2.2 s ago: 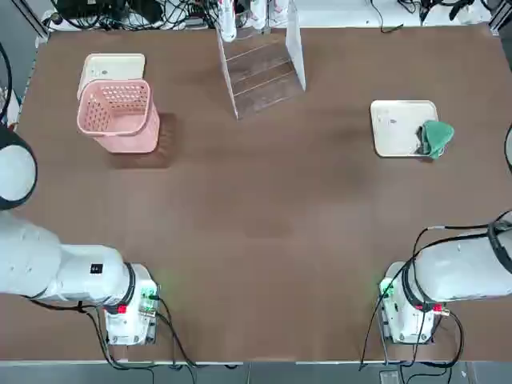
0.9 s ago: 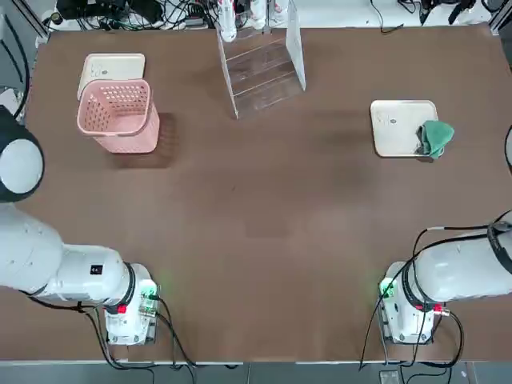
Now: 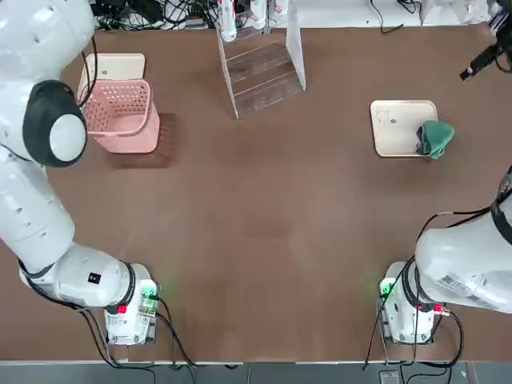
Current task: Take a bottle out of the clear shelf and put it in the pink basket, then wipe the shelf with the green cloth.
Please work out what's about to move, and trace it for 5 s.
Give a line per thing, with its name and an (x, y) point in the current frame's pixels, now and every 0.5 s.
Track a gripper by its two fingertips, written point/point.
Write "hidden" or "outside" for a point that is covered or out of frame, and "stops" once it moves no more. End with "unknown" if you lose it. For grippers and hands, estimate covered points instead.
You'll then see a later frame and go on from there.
white bottle with pink cap: (227, 18) (227, 18) (227, 18) (227, 18) (227, 18) (227, 18) (228, 16) (228, 14) (204, 17) (156, 25) (110, 47)
green cloth: (435, 138) (435, 138) (435, 138) (435, 138) (435, 138) (435, 138) (435, 136) (435, 134) (433, 105) (411, 75) (388, 67)
right gripper: (461, 76)/(464, 80) (452, 109)/(454, 113) (446, 118)/(449, 123) (443, 121)/(447, 126) (440, 122)/(444, 127) (438, 122)/(442, 127) (438, 121)/(442, 125) (438, 120)/(442, 124) (428, 87)/(432, 91) (406, 57)/(410, 60) (382, 50)/(386, 54)

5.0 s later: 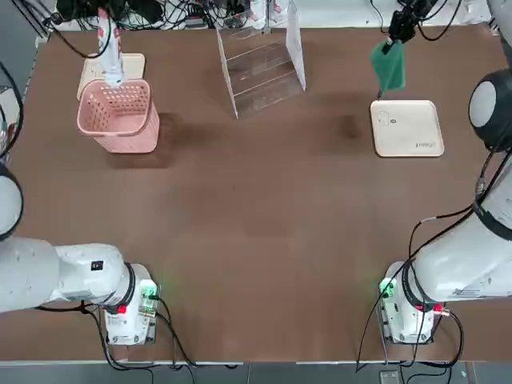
white bottle with pink cap: (110, 47) (103, 71) (99, 91) (107, 96) (113, 104) (116, 111) stops
green cloth: (388, 67) (391, 43) (385, 25) (340, 36) (308, 44) (286, 48) (272, 50) (268, 45) (267, 45) (266, 47) (265, 49)
left gripper: (100, 15)/(110, 12) (94, 45)/(103, 41) (90, 72)/(98, 68) (96, 82)/(104, 77) (102, 92)/(110, 87) (106, 100)/(114, 96) (107, 101)/(115, 97) (106, 99)/(114, 94) (106, 98)/(114, 93) (104, 92)/(112, 87) (101, 80)/(109, 75)
right gripper: (382, 50)/(386, 54) (385, 28)/(389, 30) (378, 9)/(382, 11) (334, 15)/(337, 17) (302, 20)/(305, 22) (280, 22)/(283, 25) (264, 22)/(267, 26) (259, 19)/(262, 23) (258, 21)/(260, 25) (257, 26)/(259, 30) (256, 30)/(258, 34)

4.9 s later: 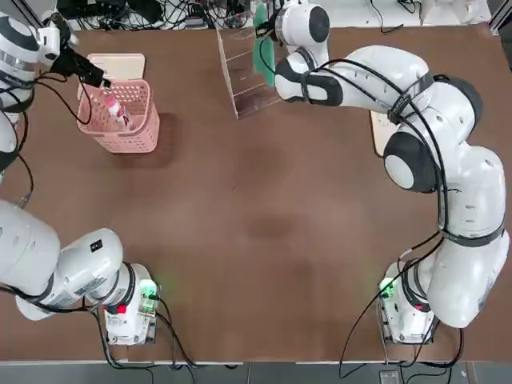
green cloth: (265, 49) (265, 50) (267, 54) (268, 52) (268, 49) (268, 45) (270, 38) (272, 38) (274, 43) (272, 44) (267, 47)
left gripper: (102, 88)/(110, 82) (98, 48)/(105, 44) outside outside outside outside outside outside outside outside outside
right gripper: (256, 30)/(258, 34) (255, 33)/(258, 37) (256, 39)/(258, 43) (257, 36)/(259, 40) (257, 32)/(260, 36) (259, 26)/(261, 30) (261, 16)/(264, 20) (263, 17)/(265, 21) (265, 25)/(267, 29) (262, 26)/(264, 30) (252, 30)/(254, 34)

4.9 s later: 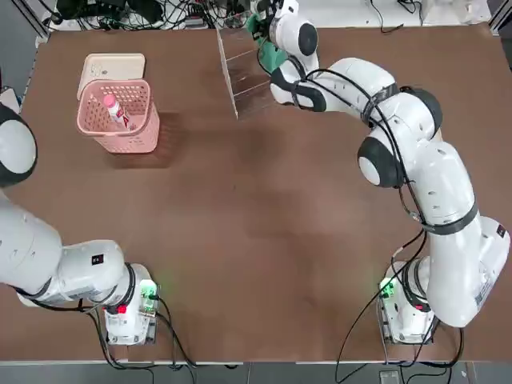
green cloth: (268, 46) (261, 47) (257, 46) (268, 43) (272, 44) (270, 43) (269, 44) (272, 44) (272, 45) (267, 47) (259, 60)
right gripper: (254, 30)/(256, 34) (245, 32)/(247, 36) (245, 28)/(248, 32) (263, 22)/(265, 26) (266, 24)/(268, 28) (263, 29)/(266, 33) (263, 34)/(265, 38) (270, 36)/(272, 40) (271, 38)/(273, 42) (261, 40)/(263, 44) (250, 42)/(252, 46)

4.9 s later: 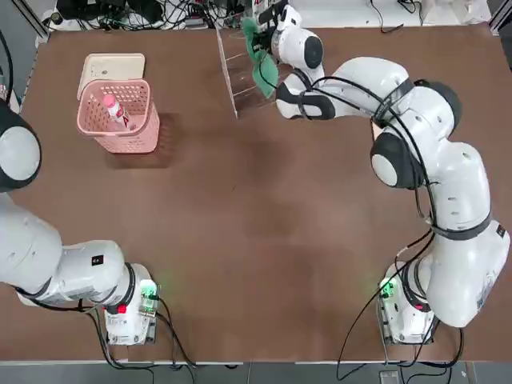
green cloth: (262, 60) (247, 59) (261, 53) (274, 51) (283, 50) (276, 50) (280, 60) (287, 73) (283, 75) (279, 75) (275, 76)
right gripper: (252, 42)/(254, 46) (240, 40)/(242, 44) (260, 33)/(262, 37) (274, 32)/(276, 36) (283, 31)/(285, 35) (272, 31)/(274, 35) (275, 41)/(277, 46) (283, 55)/(284, 60) (279, 57)/(281, 61) (274, 57)/(276, 62) (267, 59)/(269, 64)

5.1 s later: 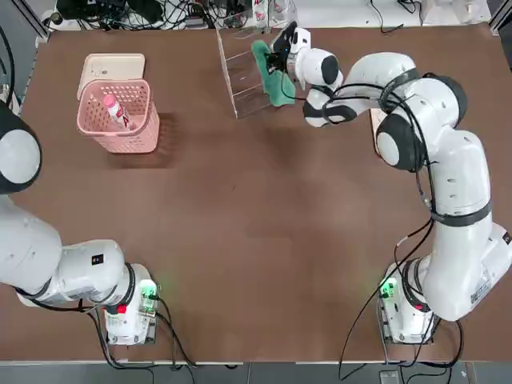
green cloth: (274, 76) (258, 84) (250, 82) (268, 75) (274, 73) (270, 77) (261, 78) (254, 78) (261, 74) (281, 64) (284, 63)
right gripper: (266, 59)/(267, 64) (250, 67)/(251, 72) (244, 64)/(246, 69) (265, 54)/(267, 59) (275, 53)/(277, 58) (264, 60)/(265, 65) (253, 60)/(255, 65) (246, 58)/(248, 62) (261, 50)/(262, 54) (282, 41)/(283, 46) (284, 38)/(286, 43)

